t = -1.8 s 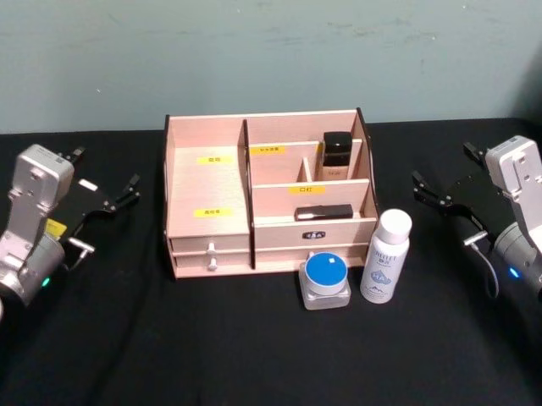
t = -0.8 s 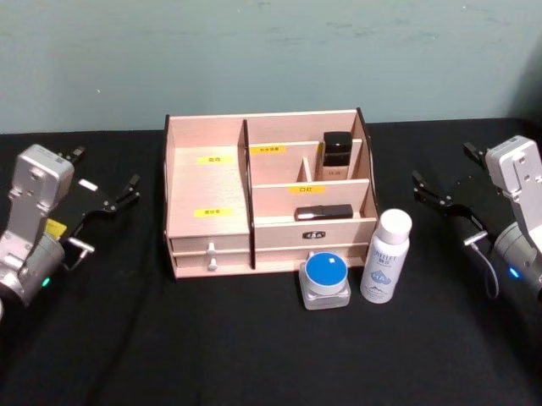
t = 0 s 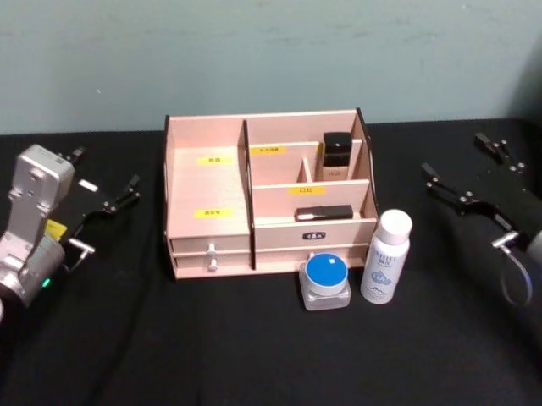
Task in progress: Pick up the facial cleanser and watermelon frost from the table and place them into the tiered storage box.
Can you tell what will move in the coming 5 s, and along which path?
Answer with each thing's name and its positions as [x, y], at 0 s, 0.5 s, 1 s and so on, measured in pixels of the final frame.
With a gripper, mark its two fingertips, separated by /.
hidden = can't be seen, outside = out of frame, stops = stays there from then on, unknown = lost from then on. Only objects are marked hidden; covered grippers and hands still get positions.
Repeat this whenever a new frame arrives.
white spray bottle: [385, 257] [385, 257] [385, 257] [385, 257] [385, 257] [385, 257] [385, 257] [386, 253] [386, 243] [354, 193] [322, 149]
robot's right gripper: [428, 169]/[479, 140] [419, 183]/[471, 146] [394, 237]/[439, 198] [390, 265]/[433, 230] [391, 273]/[433, 241] [373, 264]/[413, 232] [374, 262]/[411, 233] [381, 257]/[405, 238] [380, 243]/[405, 224] [359, 198]/[382, 174] [310, 153]/[334, 128]

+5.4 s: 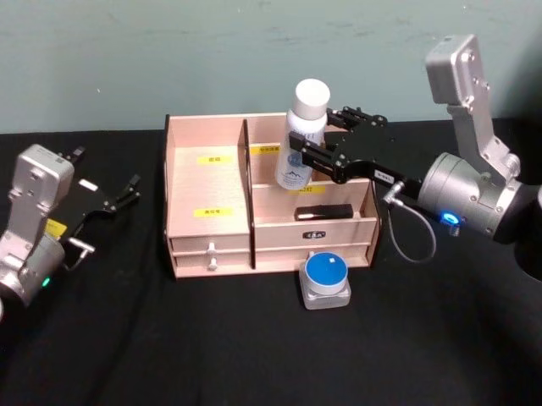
white spray bottle: [302, 135] [299, 129] [292, 129] [288, 134] [286, 141] [284, 149] [281, 154] stops
robot's right gripper: [296, 138]/[319, 116] [295, 129]/[318, 109] [286, 129]/[308, 109] [281, 133]/[303, 114] [281, 146]/[302, 127] [278, 155]/[298, 137] [275, 158]/[302, 134] [277, 151]/[312, 118] [307, 182]/[346, 144] [327, 275]/[366, 235] [333, 309]/[374, 271]

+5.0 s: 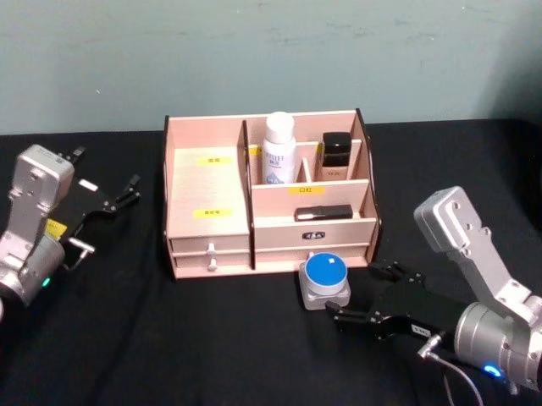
clear cream jar with blue lid: [325, 282] [325, 282] [325, 282] [325, 282] [325, 282] [325, 282] [323, 282] [302, 274] [254, 250] [219, 226] [215, 194]
robot's right gripper: [333, 309]/[374, 271] [323, 304]/[363, 267] [317, 295]/[358, 260] [309, 289]/[350, 255] [305, 289]/[346, 256] [307, 288]/[344, 257] [310, 284]/[340, 259] [298, 287]/[327, 260] [243, 262]/[271, 227] [203, 233]/[233, 199] [200, 199]/[231, 169]

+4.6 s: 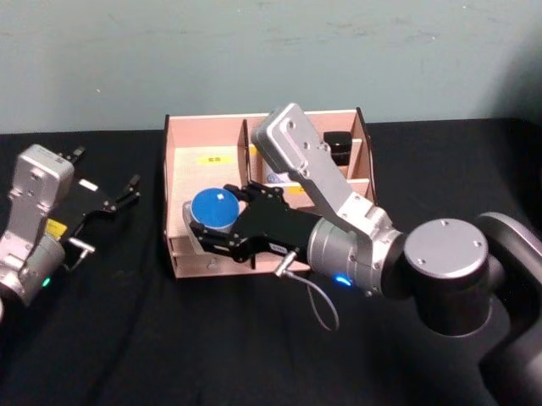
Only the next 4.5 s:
clear cream jar with blue lid: [213, 221] [215, 188] [212, 181] stops
robot's right gripper: [199, 227]/[229, 193] [200, 193]/[232, 163] [197, 185]/[228, 158] [197, 181]/[228, 155] [195, 183]/[229, 154] [191, 183]/[234, 146] [214, 145]/[263, 104] [333, 112]/[390, 82] [381, 134]/[435, 111] [382, 151]/[434, 131]

